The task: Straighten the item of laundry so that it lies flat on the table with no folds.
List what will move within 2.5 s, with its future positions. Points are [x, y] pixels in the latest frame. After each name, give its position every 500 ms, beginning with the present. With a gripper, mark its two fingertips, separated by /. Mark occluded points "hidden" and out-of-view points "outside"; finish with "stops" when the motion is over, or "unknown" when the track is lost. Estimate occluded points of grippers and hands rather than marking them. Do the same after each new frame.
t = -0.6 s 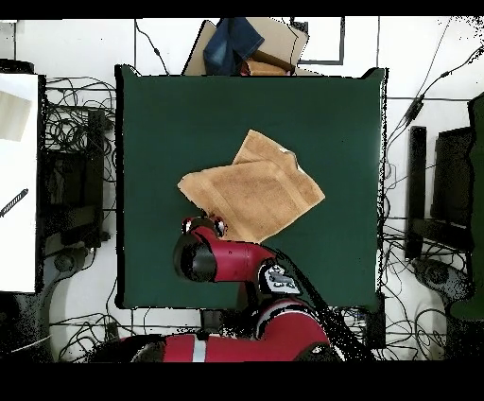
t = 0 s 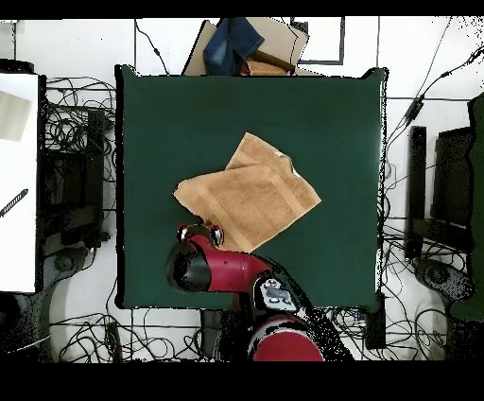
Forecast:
tan towel: [247, 196] [237, 206] [236, 213] stops
gripper: [203, 222]/[204, 222] [199, 238]/[199, 238] [200, 247]/[209, 247] [198, 251]/[213, 251] [197, 249]/[212, 249] [194, 253]/[209, 253]

